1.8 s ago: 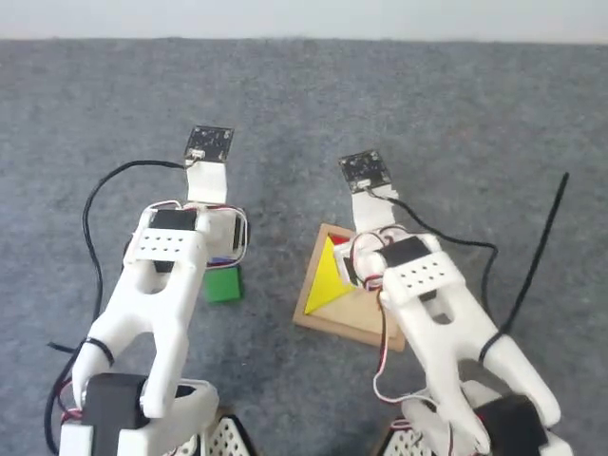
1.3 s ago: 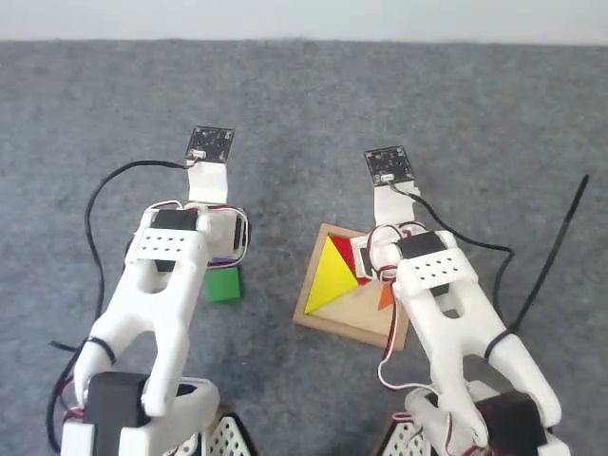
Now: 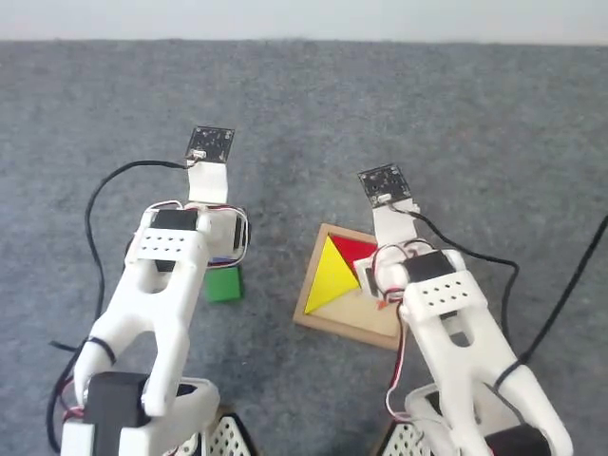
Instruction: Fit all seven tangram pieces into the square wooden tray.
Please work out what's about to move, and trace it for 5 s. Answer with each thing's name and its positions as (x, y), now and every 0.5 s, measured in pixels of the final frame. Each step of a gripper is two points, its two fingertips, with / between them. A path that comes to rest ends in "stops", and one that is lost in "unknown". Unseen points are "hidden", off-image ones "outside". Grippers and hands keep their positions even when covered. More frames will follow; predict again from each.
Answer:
brown small triangle: hidden (388, 266) (378, 271) (363, 279) (365, 282) (370, 287) stops
green square: (223, 284) (223, 284) (223, 284) (223, 284) (223, 284) (223, 284) (223, 284) (223, 284) (224, 284) (229, 285) (234, 289)
left gripper: (211, 253)/(203, 252) (211, 253)/(203, 252) (211, 253)/(203, 252) (211, 253)/(203, 252) (211, 253)/(203, 252) (211, 253)/(203, 252) (212, 253)/(202, 251) (220, 268)/(196, 256) (230, 293)/(197, 268) (239, 298)/(210, 273) (251, 299)/(220, 276)
right gripper: (385, 282)/(392, 280) (408, 259)/(416, 258) (395, 272)/(402, 271) (379, 287)/(387, 285) (393, 288)/(401, 287) (409, 275)/(416, 274) (393, 276)/(400, 274) (416, 299)/(424, 298) (429, 309)/(437, 308) stops

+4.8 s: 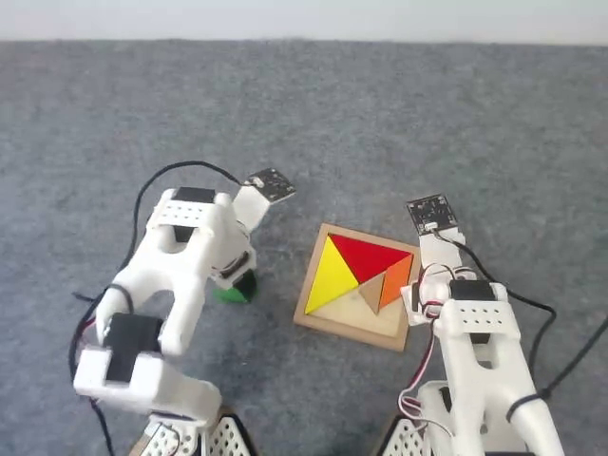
green square: (234, 286) (236, 294) (277, 265) (343, 276) (349, 299) (352, 300) (352, 300) (349, 301) stops
left gripper: (249, 296)/(219, 273) (254, 304)/(221, 282) (299, 275)/(263, 253) (361, 289)/(330, 264) (369, 312)/(336, 286) (374, 316)/(338, 287) (373, 313)/(334, 283) (361, 300)/(324, 272) (350, 286)/(315, 262) (341, 281)/(308, 259) (336, 288)/(306, 266)
right gripper: (429, 309)/(437, 308) (429, 310)/(437, 309) (434, 310)/(441, 309) (454, 310)/(462, 310) (465, 313)/(472, 313) (463, 313)/(471, 313) stops

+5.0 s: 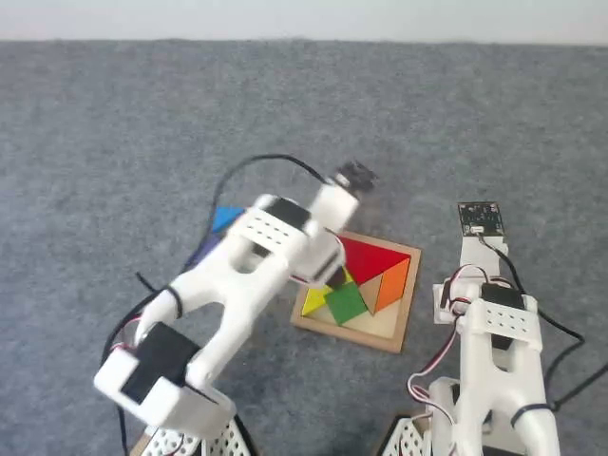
green square: (346, 304) (346, 304) (347, 302) (348, 304) (357, 309) stops
left gripper: (336, 288)/(306, 266) (333, 293)/(306, 270) (339, 302)/(315, 280) (326, 283)/(297, 265) (332, 293)/(304, 273) (342, 304)/(317, 283) (349, 288)/(320, 266) (352, 280)/(322, 260) (249, 228)/(209, 212) (237, 227)/(208, 202) (235, 223)/(211, 203)

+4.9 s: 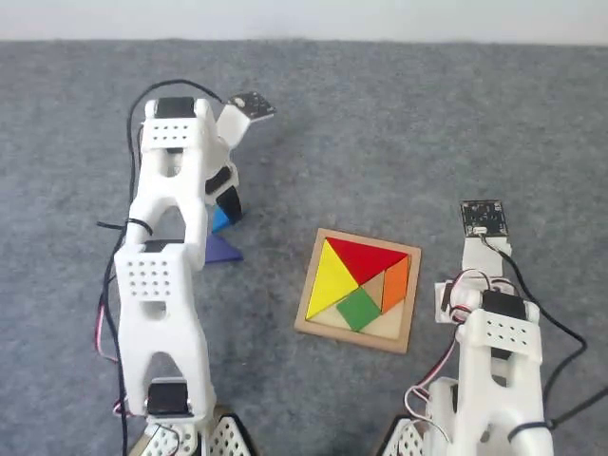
blue small triangle: (225, 217) (223, 217) (221, 216) (242, 223) hidden hidden hidden (329, 317) (329, 317) (330, 319) (331, 322)
left gripper: (236, 221)/(211, 201) (233, 230)/(212, 209) (230, 227)/(214, 209) (253, 233)/(235, 215) (277, 258)/(263, 238) (303, 295)/(295, 272) (328, 332)/(327, 306) (335, 320)/(331, 291) (327, 293)/(318, 268) (291, 270)/(276, 249) (249, 249)/(228, 231)
right gripper: (462, 311)/(469, 311) (462, 311)/(469, 311) (462, 311)/(469, 311) (462, 311)/(469, 311) (467, 311)/(475, 311) (476, 312)/(483, 312) (485, 313)/(492, 313) stops

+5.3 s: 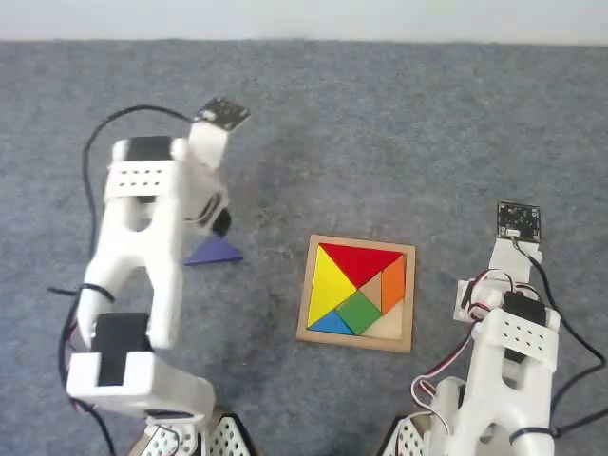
purple medium triangle: (214, 252) (212, 249) (221, 233) (236, 218) (245, 208) (236, 200) (230, 197) (228, 196) (232, 198) (236, 201) (253, 218)
left gripper: (221, 235)/(196, 219) (215, 260)/(193, 238) (220, 251)/(205, 233) (237, 229)/(223, 217) (252, 211)/(237, 200) (248, 205)/(229, 190) (239, 198)/(225, 188) (234, 190)/(218, 182) (240, 198)/(220, 185) (247, 208)/(225, 190) (265, 231)/(242, 211)

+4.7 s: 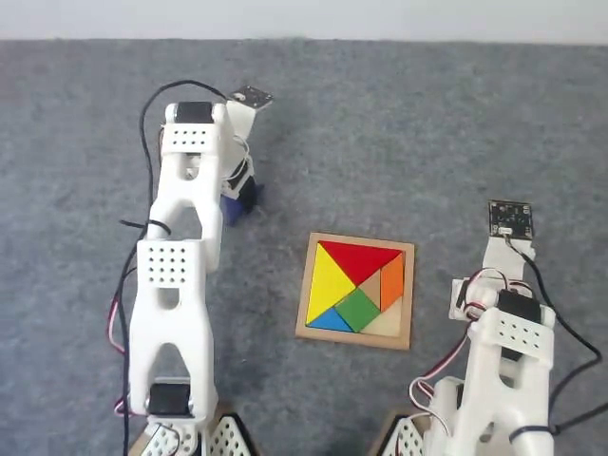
purple medium triangle: (237, 201) (261, 226) (245, 223) (236, 229) (227, 234) (221, 237) (220, 236) (235, 236) (260, 245) (332, 286) (348, 287)
left gripper: (249, 211)/(226, 192) (273, 241)/(250, 220) (258, 225)/(234, 213) (247, 221)/(224, 210) (235, 217)/(215, 208) (229, 224)/(209, 214) (231, 249)/(208, 235) (247, 249)/(224, 235) (273, 258)/(251, 242) (336, 302)/(324, 278) (357, 294)/(337, 278)

